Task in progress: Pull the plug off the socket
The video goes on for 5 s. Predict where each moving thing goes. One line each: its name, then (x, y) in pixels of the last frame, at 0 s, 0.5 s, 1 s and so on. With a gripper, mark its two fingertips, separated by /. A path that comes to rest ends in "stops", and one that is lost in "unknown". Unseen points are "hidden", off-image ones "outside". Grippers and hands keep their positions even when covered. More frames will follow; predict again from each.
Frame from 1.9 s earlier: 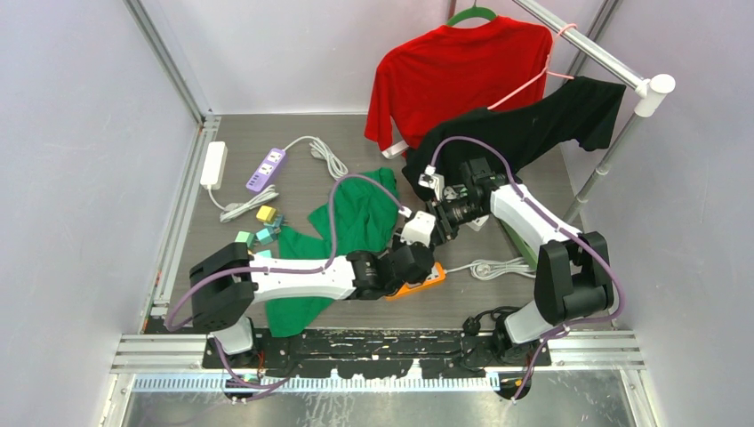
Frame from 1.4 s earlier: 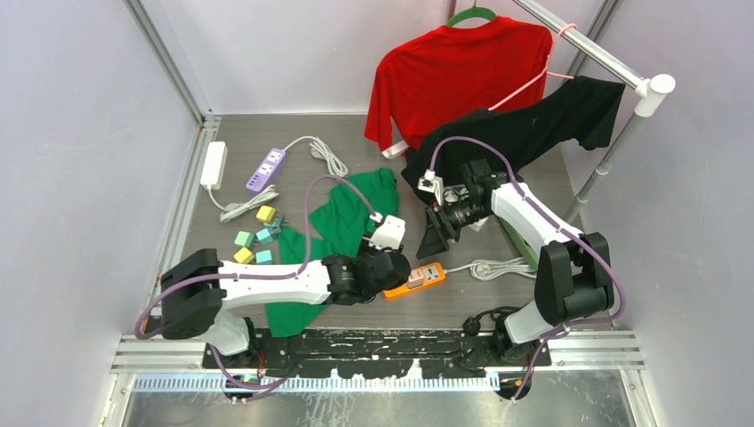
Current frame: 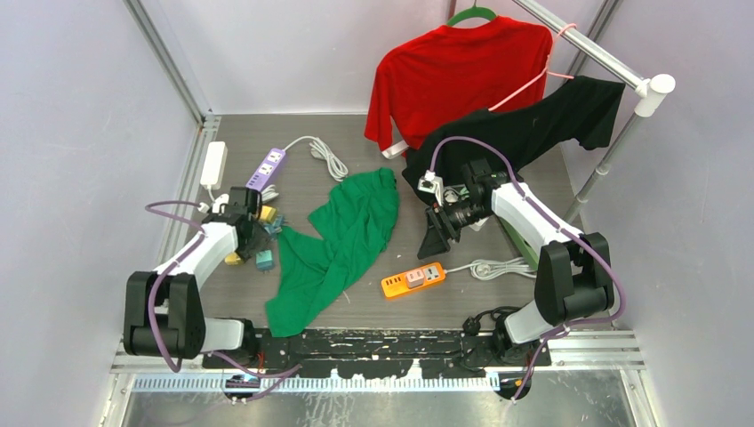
robot's left gripper: (253, 254)/(264, 244) (247, 258)/(273, 235) (268, 253)/(290, 231) (309, 240)/(325, 231) (355, 262)/(376, 280) (368, 258)/(388, 280) (389, 274)/(400, 304) (393, 274)/(402, 297) (395, 275)/(403, 296) stops
robot's right gripper: (418, 256)/(422, 246) (419, 258)/(423, 247) (431, 283)/(423, 262) (433, 289)/(424, 264) (431, 287)/(423, 262) (427, 290)/(419, 265) (420, 290)/(413, 268) (416, 287)/(412, 273) stops

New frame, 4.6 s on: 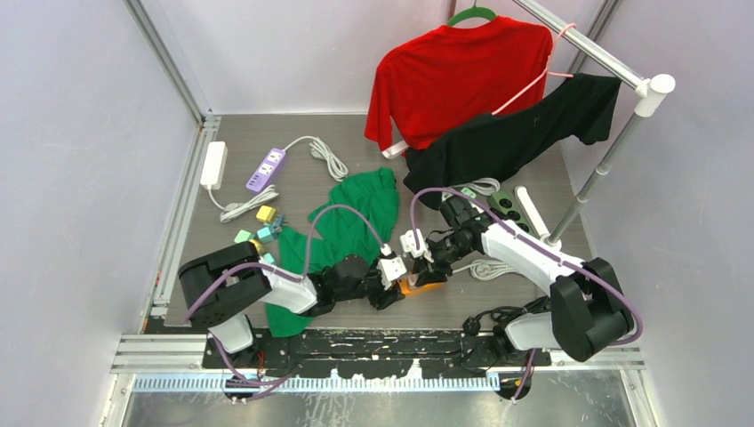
robot's right gripper: (416, 284)/(412, 274) (415, 283)/(412, 273) (423, 282)/(419, 272) (418, 281)/(416, 271) (422, 285)/(418, 275) (425, 281)/(422, 271) (420, 276)/(418, 266) (418, 284)/(414, 274) (432, 272)/(431, 270) (431, 278)/(428, 270) (420, 281)/(416, 263)

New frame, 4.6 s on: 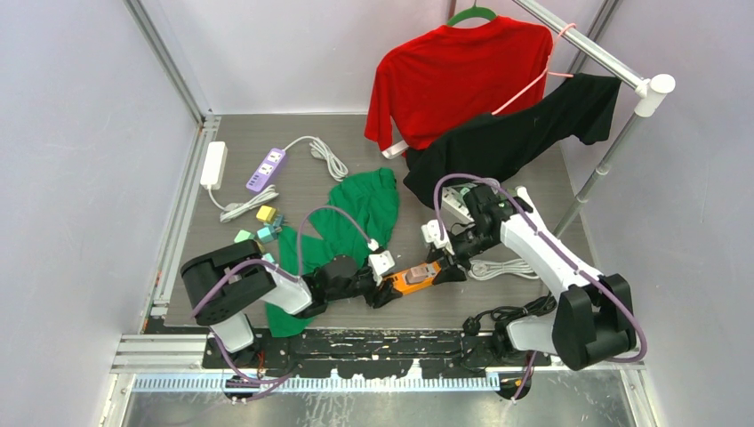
pink plug: (417, 275) (414, 275) (411, 268) (409, 262) (406, 256) hidden hidden hidden hidden hidden hidden
robot's left gripper: (394, 277)/(401, 292) (396, 277)/(403, 292) (399, 277)/(406, 292) (392, 271)/(402, 292) (381, 265)/(396, 283) (385, 255)/(408, 271) (394, 252)/(415, 265) (395, 258)/(408, 266) (330, 258)/(344, 262) (268, 239)/(280, 231) (248, 238)/(255, 226)
robot's right gripper: (432, 282)/(426, 263) (419, 278)/(417, 268) (419, 284)/(415, 274) (417, 267)/(416, 258) (408, 260)/(409, 255) (404, 257)/(406, 254) (403, 257)/(406, 254) (401, 260)/(408, 250) stops

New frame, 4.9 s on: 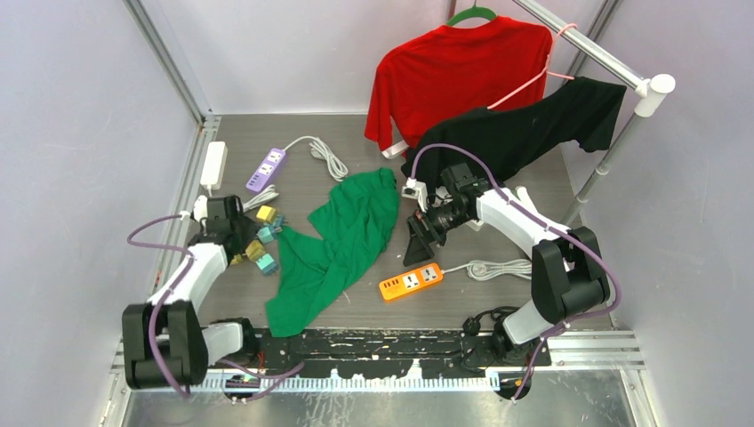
orange power strip: (411, 282) (411, 282) (411, 282) (411, 282) (411, 282) (411, 282) (412, 282) (392, 266) (370, 250) (336, 213) (299, 159)
yellow plug: (266, 213) (274, 207) (280, 202) (280, 202) (280, 202) (280, 202) (280, 202) (280, 202) (280, 202) hidden (280, 202)
robot's left gripper: (248, 239)/(256, 227) (248, 231)/(262, 210) (254, 221)/(270, 199) (347, 244)/(363, 252) (378, 273)/(393, 300) (392, 268)/(406, 299) (394, 273)/(405, 299) (392, 277)/(399, 293) (359, 257)/(371, 272) (318, 220)/(334, 231) (275, 154)/(293, 153)
robot's right gripper: (404, 263)/(412, 248) (404, 264)/(412, 248) (408, 266)/(414, 246) (428, 280)/(423, 250) (436, 281)/(428, 248) stops

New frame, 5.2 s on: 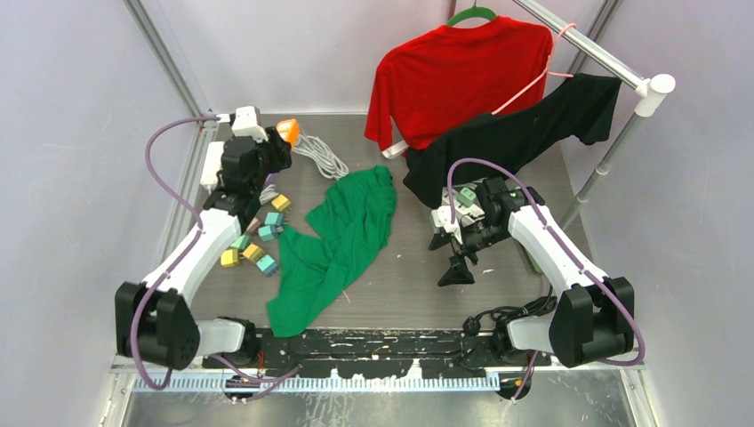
orange power strip: (284, 134) (289, 158) (293, 181) stops
white power strip: (464, 209) (464, 209) (464, 209) (464, 209) (464, 209) (464, 209) (463, 209) (458, 216) (447, 238) (435, 263) (423, 287)
green plug: (467, 195) (467, 195) (467, 195) hidden hidden hidden hidden hidden (450, 227) (438, 251) (425, 276)
robot's left gripper: (272, 147)/(289, 144) (286, 182)/(301, 178) (288, 192)/(312, 184) (292, 170)/(320, 156) (330, 162)/(359, 182) (315, 202)/(341, 226) (315, 200)/(342, 223) (316, 200)/(342, 224) (316, 200)/(342, 224) (317, 200)/(343, 224) (339, 205)/(358, 231)
robot's right gripper: (438, 283)/(429, 249) (438, 283)/(429, 250) (438, 283)/(429, 250) (443, 272)/(440, 239) (460, 225)/(483, 203) (464, 213)/(489, 197) (463, 220)/(484, 206) (464, 220)/(477, 209) (457, 255)/(459, 239) (441, 290)/(430, 268) (438, 289)/(425, 256)

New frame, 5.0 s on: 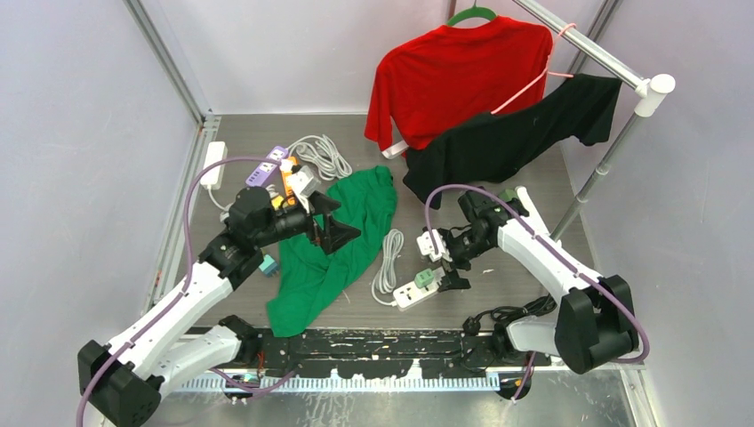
robot's left gripper: (342, 206)/(360, 230) (387, 270)/(398, 304) (405, 283)/(412, 313) (410, 279)/(419, 304) (410, 279)/(419, 299) (406, 281)/(414, 304) (407, 281)/(415, 303) (407, 280)/(416, 304) (408, 279)/(416, 306) (411, 280)/(417, 301) (412, 282)/(417, 299)
robot's right gripper: (437, 290)/(425, 256) (435, 298)/(420, 264) (438, 303)/(420, 270) (435, 299)/(419, 266) (434, 297)/(419, 266) (431, 296)/(419, 267) (429, 296)/(417, 272) (426, 289)/(420, 275) (426, 286)/(421, 276) (430, 283)/(425, 273) (431, 280)/(426, 270)

